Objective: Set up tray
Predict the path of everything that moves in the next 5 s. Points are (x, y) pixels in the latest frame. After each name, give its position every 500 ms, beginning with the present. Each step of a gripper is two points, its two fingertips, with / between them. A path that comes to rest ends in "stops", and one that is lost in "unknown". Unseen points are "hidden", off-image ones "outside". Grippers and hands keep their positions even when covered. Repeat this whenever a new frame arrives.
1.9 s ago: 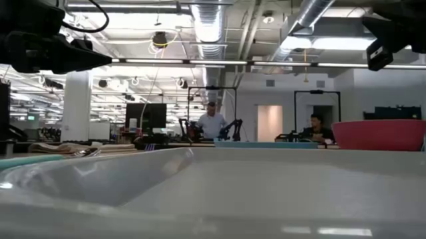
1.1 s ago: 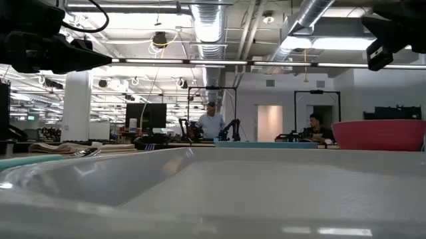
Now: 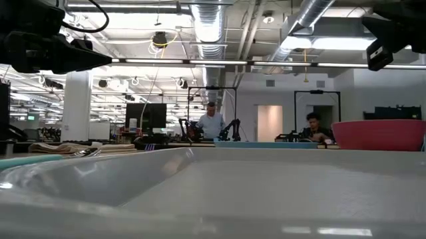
robot's left gripper: (111, 62)/(107, 62) (111, 62)/(107, 62) (111, 62)/(107, 62) (113, 63)/(110, 64) (113, 64)/(110, 64) (113, 64)/(110, 64) (113, 64)/(110, 64) (113, 63)/(110, 62) (104, 57)/(99, 53) (112, 64)/(109, 60) (113, 64)/(110, 61)
robot's right gripper: (374, 10)/(364, 19) (374, 10)/(364, 19) (374, 10)/(364, 19) (374, 10)/(364, 19) (374, 10)/(364, 19) (374, 10)/(364, 19) (374, 10)/(364, 19) (374, 12)/(364, 20) (374, 11)/(364, 18) (374, 2)/(365, 9) (356, 5)/(351, 11)

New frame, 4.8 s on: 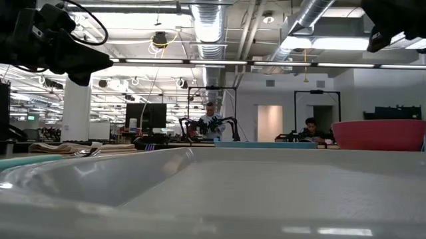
robot's left gripper: (113, 64)/(110, 61) (113, 64)/(110, 61) (116, 54)/(115, 52) (115, 32)/(113, 28) (114, 26)/(112, 22) (114, 27)/(113, 23) (110, 10)/(111, 6) (85, 14)/(82, 7) outside outside outside
robot's right gripper: outside/(362, 2) (348, 13)/(344, 19) (334, 40)/(334, 46) outside outside (263, 11)/(264, 20) (265, 21)/(266, 28) (279, 27)/(280, 36) (281, 59)/(282, 62) (276, 80)/(278, 81) (275, 78)/(276, 79)

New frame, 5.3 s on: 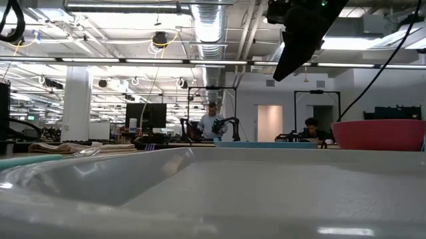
white mug: hidden hidden (17, 69) (84, 85) (197, 111) (221, 96) (229, 92) (214, 117) (212, 128) stops
robot's left gripper: outside outside outside (157, 67)/(157, 67) (201, 110)/(201, 110) (210, 110)/(210, 110) (221, 103)/(221, 103) (209, 114)/(209, 114) (208, 114)/(210, 113) (202, 53)/(203, 50) (190, 10)/(191, 8)
robot's right gripper: (275, 78)/(276, 80) (275, 78)/(277, 80) (275, 78)/(277, 80) (299, 75)/(299, 77) (310, 60)/(309, 63) (311, 60)/(309, 63) (311, 60)/(309, 63) (311, 60)/(309, 63) (311, 60)/(309, 64) (312, 60)/(309, 63) (272, 54)/(274, 59)

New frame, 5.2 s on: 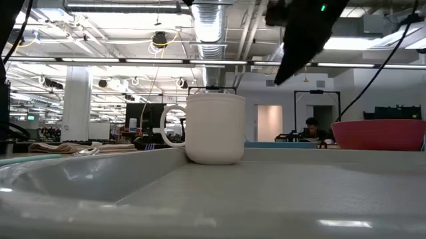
blue plate: (266, 147) (266, 147) (266, 147) (266, 147) (280, 141) (285, 105) (347, 90) (379, 93) (369, 129) (367, 142) (364, 154)
red bowl: (379, 137) (379, 137) (379, 137) (379, 137) (381, 137) (389, 137) (393, 137) hidden hidden hidden hidden
robot's left gripper: (189, 7)/(190, 4) (190, 7)/(190, 5) (190, 7)/(190, 5) (190, 7)/(191, 5) (190, 8)/(191, 6) (187, 2)/(188, 0) outside stops
robot's right gripper: (276, 86)/(276, 86) (282, 137)/(281, 134) (278, 137)/(277, 135) (268, 150)/(268, 148) (280, 136)/(280, 136) (287, 89)/(287, 89) (376, 60)/(376, 60) outside outside outside (385, 103)/(383, 104)

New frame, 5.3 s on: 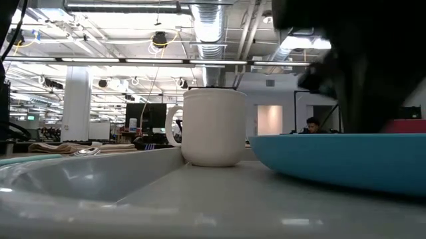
blue plate: (363, 162) (358, 163) (351, 165) (347, 166) stops
red bowl: (393, 137) (393, 137) (393, 137) (393, 137) (393, 137) (393, 137) (393, 137) (393, 137) (393, 137) (391, 133) (381, 112)
robot's right gripper: (357, 148)/(356, 148) (344, 160)/(344, 160) (365, 120)/(365, 120) (358, 62)/(358, 62) (397, 46)/(388, 53) (400, 83)/(389, 82) (404, 100)/(397, 100) (408, 115)/(405, 115) (397, 122)/(395, 121) (394, 144)/(391, 141) (400, 130)/(399, 130)

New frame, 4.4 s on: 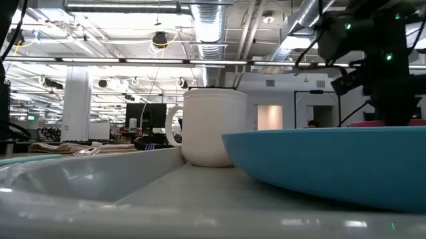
red bowl: (393, 137) (383, 116) (373, 95) (366, 81) (370, 93) (375, 105) stops
robot's right gripper: (393, 140)/(390, 138) (402, 141)/(401, 141) (355, 68)/(355, 68) outside outside outside outside outside outside outside outside

